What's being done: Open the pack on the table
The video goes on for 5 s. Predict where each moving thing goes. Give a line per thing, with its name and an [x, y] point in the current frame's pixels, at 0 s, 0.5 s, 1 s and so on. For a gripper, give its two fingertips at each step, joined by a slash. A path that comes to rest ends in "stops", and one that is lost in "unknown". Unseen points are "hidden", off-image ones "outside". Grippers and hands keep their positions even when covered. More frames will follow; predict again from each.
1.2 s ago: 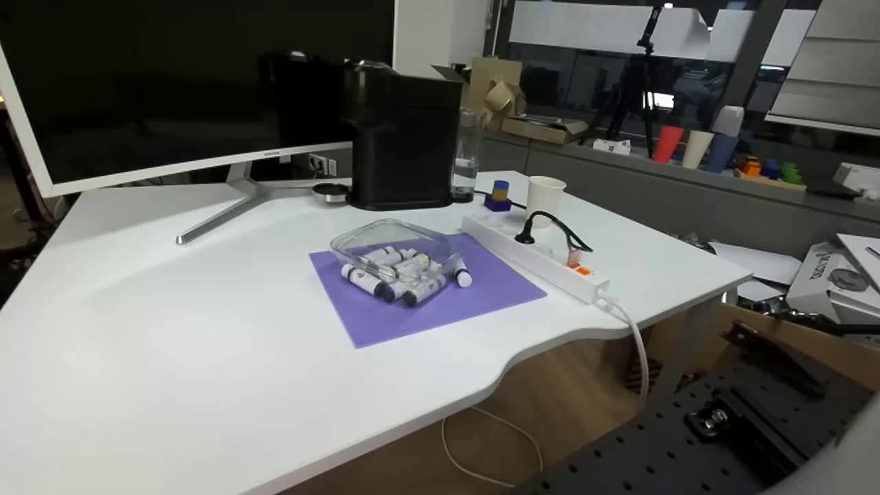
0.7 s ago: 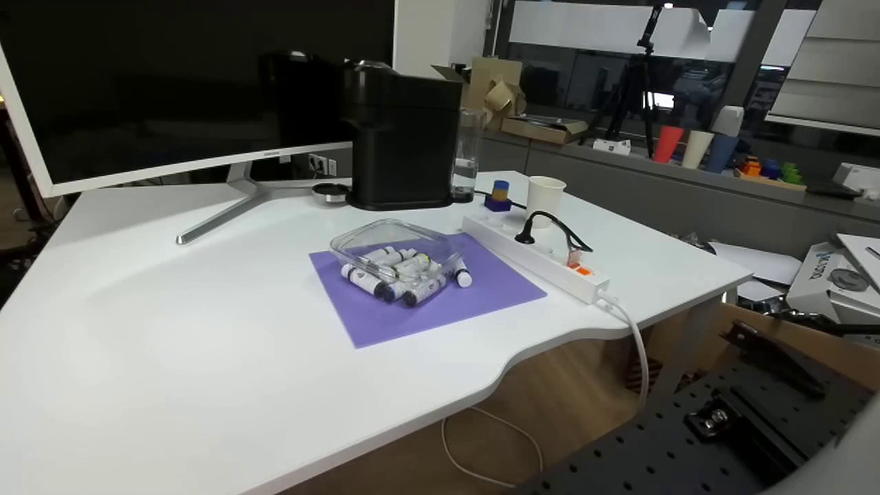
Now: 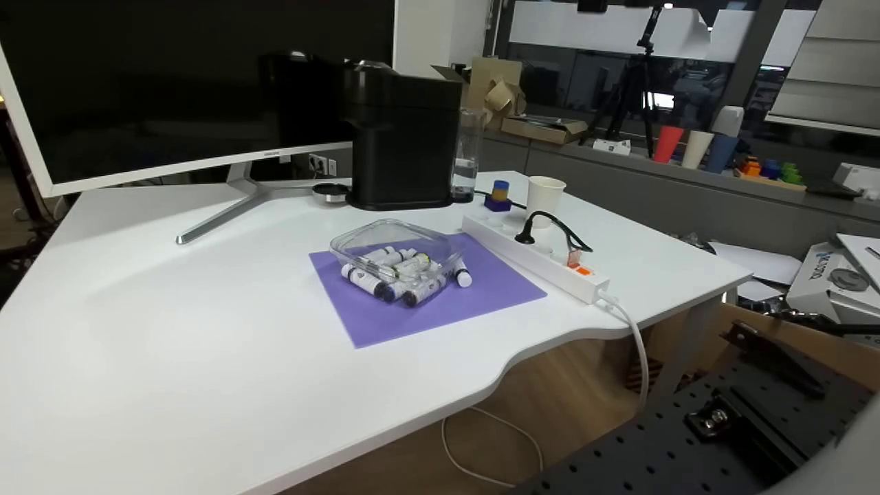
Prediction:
gripper: [634, 8]/[593, 13] [536, 101]/[504, 122] [481, 186]/[451, 213] [469, 212]/[439, 242] [459, 223]/[431, 257] [453, 217]/[429, 257] [454, 227]/[430, 272] [449, 233]/[425, 280] [448, 242]/[424, 290] stops

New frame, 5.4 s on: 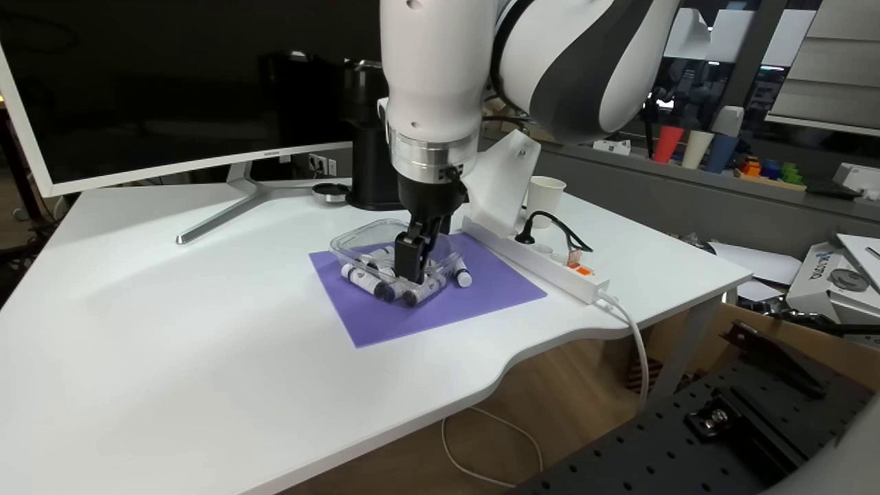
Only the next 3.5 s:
clear plastic clamshell pack: [395, 261] [395, 258] [401, 246] [407, 245] [413, 252] stops
gripper: [439, 232]/[416, 277] [434, 219]/[411, 263] [444, 190]/[422, 231] [469, 158]/[446, 196] [506, 138]/[480, 173] [538, 163]/[502, 188] [548, 189]/[506, 204] [547, 161]/[504, 170]

